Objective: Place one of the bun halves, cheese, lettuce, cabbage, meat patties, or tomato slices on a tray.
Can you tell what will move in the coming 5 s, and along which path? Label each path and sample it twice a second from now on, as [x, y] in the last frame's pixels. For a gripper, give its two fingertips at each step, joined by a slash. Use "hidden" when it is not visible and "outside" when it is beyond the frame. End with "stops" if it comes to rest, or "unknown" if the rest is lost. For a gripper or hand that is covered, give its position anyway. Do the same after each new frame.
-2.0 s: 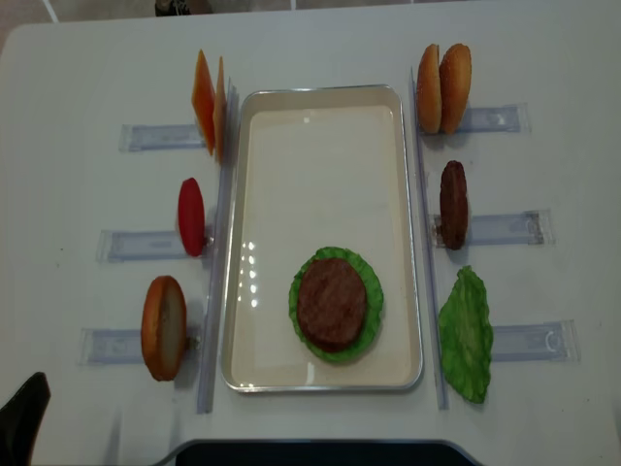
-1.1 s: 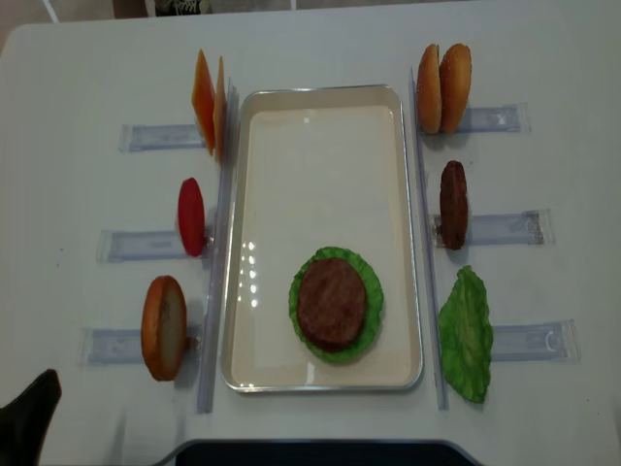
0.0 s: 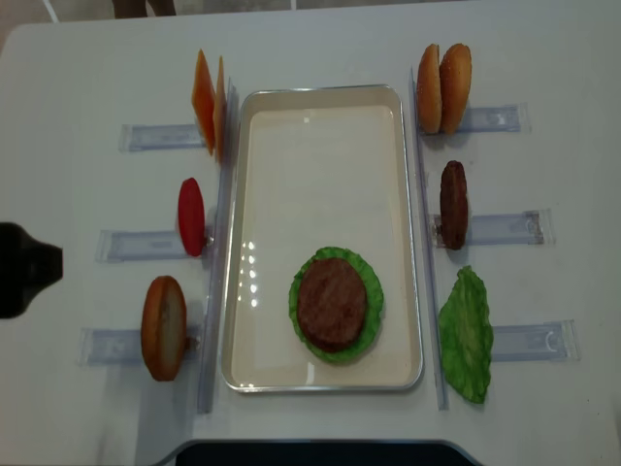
black robot gripper: [10, 260]/[61, 252] [12, 188]/[62, 181] [30, 124]/[77, 119] [47, 60]/[93, 57] [70, 33]/[112, 30] [78, 25]/[119, 22] [107, 36]/[147, 34] [170, 56]/[209, 57] [200, 75]/[238, 78] [207, 93]/[244, 96] [211, 101]/[238, 104]

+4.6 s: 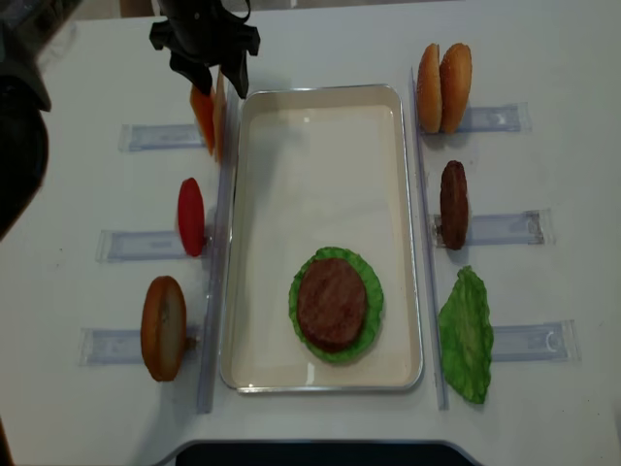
orange cheese slice: [219, 110] [219, 111] [219, 113] [218, 111] [217, 104] [222, 94] [230, 83] [238, 72] [260, 117] [286, 166] [311, 204]
black robot gripper: [209, 96]/[244, 99] [211, 102]/[237, 105] [214, 108]/[229, 112] [215, 108]/[223, 111] [213, 98]/[221, 102] [217, 88]/[225, 92] [224, 77]/[232, 81] [230, 66]/[239, 70] [252, 111]/[261, 115] [279, 160]/[287, 165] [304, 198]/[312, 203]

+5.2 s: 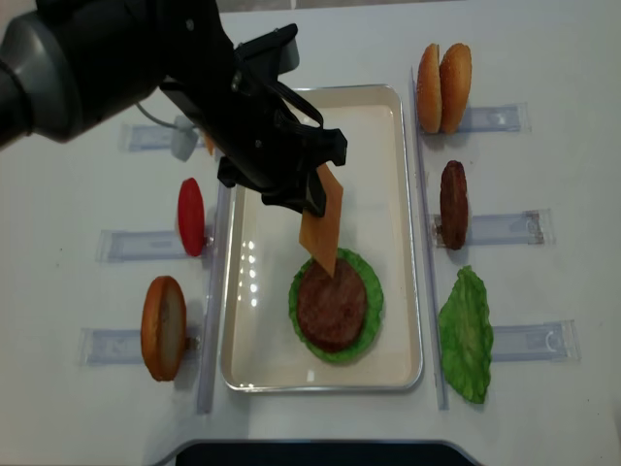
orange cheese slice: [321, 218] [331, 243] [340, 268] [345, 283] [343, 289] [341, 296] [340, 296] [332, 299] [327, 300] stops
black robot gripper: [313, 212]/[322, 217] [323, 234]/[332, 239] [333, 257]/[341, 262] [339, 270]/[346, 275] [337, 276]/[344, 281] [334, 284]/[342, 289] [333, 284]/[341, 289] [314, 289]/[345, 297] [298, 295]/[335, 303] [283, 301]/[322, 308] [273, 305]/[314, 312]

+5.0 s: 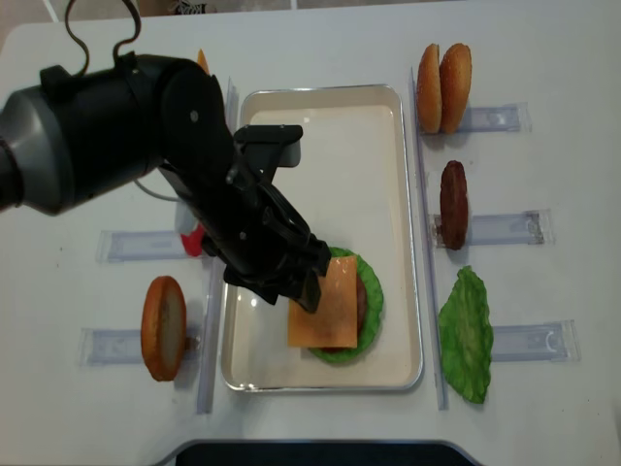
black robot gripper: [273, 305]/[313, 313] [262, 292]/[305, 301] [251, 251]/[296, 260] [240, 209]/[286, 219] [224, 190]/[271, 198] [201, 173]/[247, 177] [172, 158]/[218, 159] [131, 144]/[176, 141] [97, 140]/[142, 136] [63, 137]/[109, 132] [51, 135]/[97, 132]

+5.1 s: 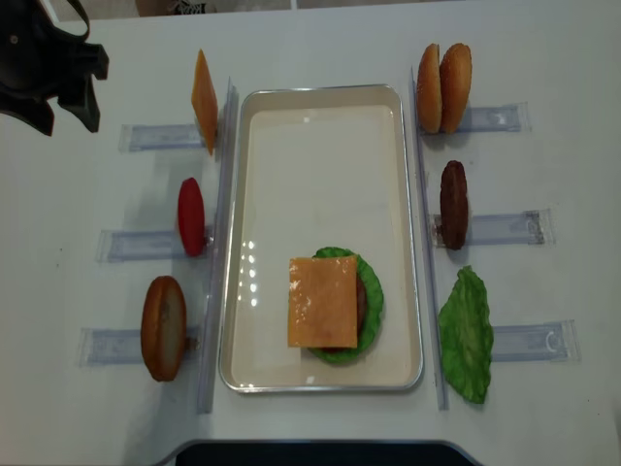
black robot gripper: [49, 135]/[96, 132] [32, 133]/[79, 128] [9, 164]/[51, 158] [0, 209]/[18, 203] [0, 274]/[7, 267] [0, 338]/[8, 331] [0, 384]/[2, 378] [0, 379]/[5, 374] [0, 368]/[4, 363] [0, 370]/[6, 365] [0, 374]/[9, 369]

